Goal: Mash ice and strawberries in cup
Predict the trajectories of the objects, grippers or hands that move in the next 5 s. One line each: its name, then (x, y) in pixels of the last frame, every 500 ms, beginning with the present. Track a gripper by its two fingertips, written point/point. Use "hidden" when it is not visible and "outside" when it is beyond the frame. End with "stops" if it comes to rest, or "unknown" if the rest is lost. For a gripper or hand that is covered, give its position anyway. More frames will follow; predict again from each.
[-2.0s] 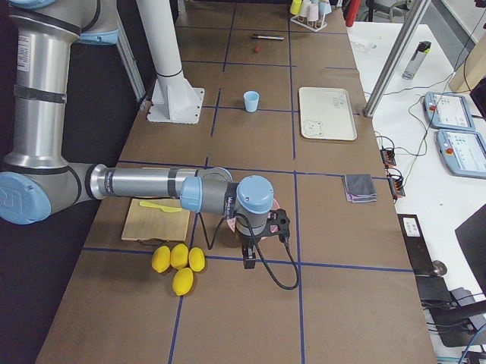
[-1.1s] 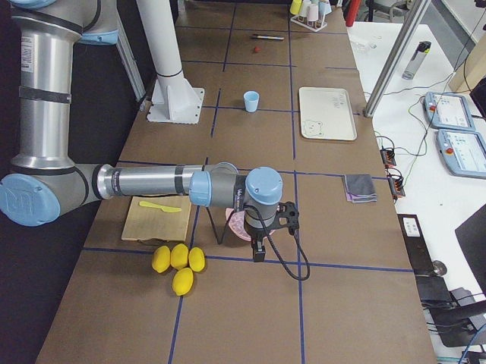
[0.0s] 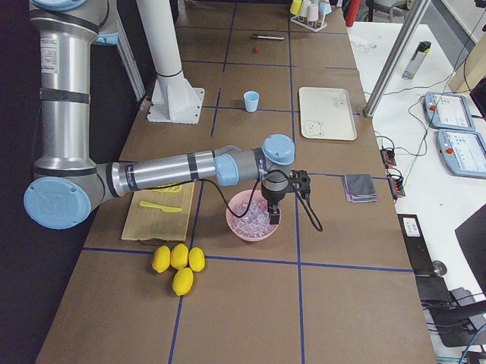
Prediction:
clear ice cube: (261, 227) (261, 227) (261, 227) (261, 227) (262, 220) (264, 213) (266, 203) (277, 177) (279, 149) (273, 127) (264, 109)
robot's right gripper: (270, 199)/(272, 222) (271, 207)/(270, 228) (272, 208)/(270, 226) (265, 210)/(264, 227) (262, 214)/(261, 228) (262, 216)/(262, 221) (271, 193)/(271, 198) (279, 168)/(280, 172) (278, 145)/(279, 149) (271, 119)/(272, 123) (262, 102)/(262, 106)

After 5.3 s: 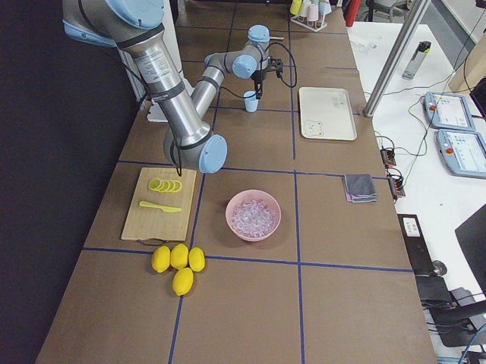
robot's right gripper: (258, 96)/(258, 99) (256, 89)/(256, 92) (253, 92)/(252, 94) (252, 90)/(252, 98) (257, 86)/(257, 98) (271, 97)/(272, 111) (277, 129)/(285, 145) (269, 167)/(281, 185) (256, 192)/(270, 210) (250, 195)/(264, 212) (247, 200)/(259, 214)

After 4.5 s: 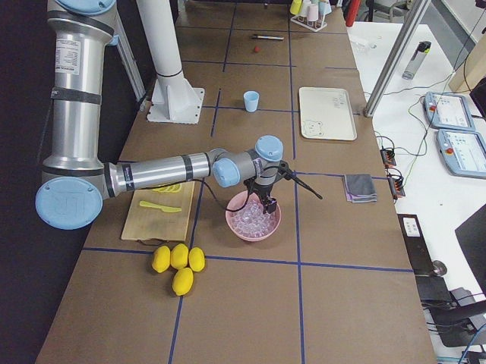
clear ice cube: (258, 212) (258, 212) (258, 212) (259, 208) (262, 198) (260, 168) (257, 132) (255, 105) (252, 101) (250, 96) hidden
robot's right gripper: (251, 195)/(265, 212) (247, 199)/(260, 214) (247, 203)/(258, 216) (251, 206)/(255, 210) (256, 198)/(259, 202) (264, 161)/(264, 166) (261, 126)/(260, 130) (256, 98)/(255, 101) (250, 89)/(250, 91) stops

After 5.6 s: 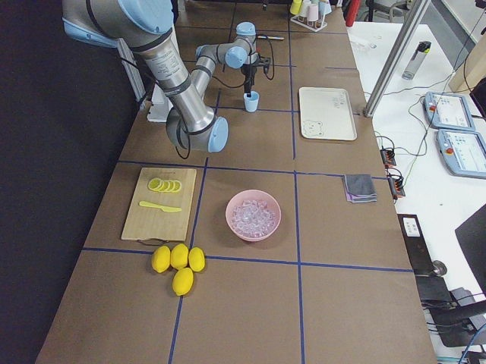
clear ice cube: (251, 223) (251, 223) (251, 223) (251, 223) (251, 223) (251, 223) (251, 223) (254, 217) (263, 198) (272, 178) (273, 148)
robot's right gripper: (252, 86)/(249, 97) (257, 89)/(255, 101) (257, 109)/(258, 123) (256, 140)/(261, 156) (250, 170)/(257, 188) (246, 190)/(254, 209) (243, 203)/(251, 222) (245, 210)/(250, 222) (249, 210)/(251, 215) (266, 180)/(269, 185) (274, 142)/(276, 146)

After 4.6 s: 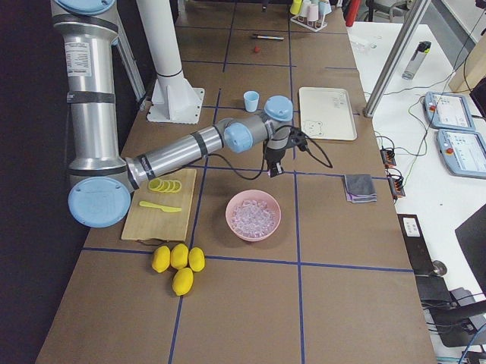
clear ice cube: (274, 174) (273, 142) (270, 116) (261, 105) (252, 94) hidden hidden hidden hidden hidden hidden
robot's right gripper: (271, 170)/(273, 175) (273, 135)/(275, 139) (270, 112)/(271, 116) (262, 95)/(262, 98) (252, 90)/(252, 93) (252, 90)/(252, 93) (254, 93)/(254, 96) (253, 89)/(253, 98) (256, 85)/(256, 97) (268, 99)/(270, 112) (279, 131)/(285, 147)

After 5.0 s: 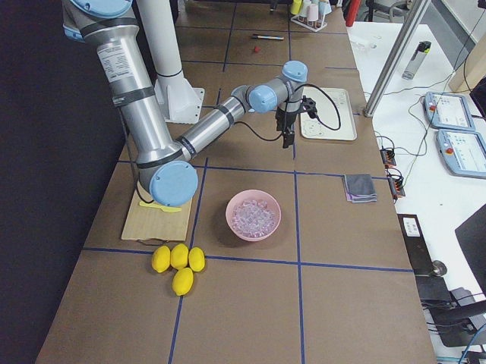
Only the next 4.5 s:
robot's left gripper: (274, 11)/(271, 16) (276, 11)/(273, 15) (279, 11)/(275, 16) (280, 11)/(276, 16) (279, 13)/(276, 18) (277, 24)/(275, 30) (269, 33)/(268, 39) (263, 40)/(261, 47) (260, 43)/(258, 50) (258, 45)/(256, 52)
robot's right gripper: (279, 133)/(286, 149) (276, 180)/(285, 199) (253, 217)/(258, 241) (245, 225)/(248, 252) (242, 227)/(244, 254) (241, 227)/(242, 254) (240, 228)/(241, 255) stops

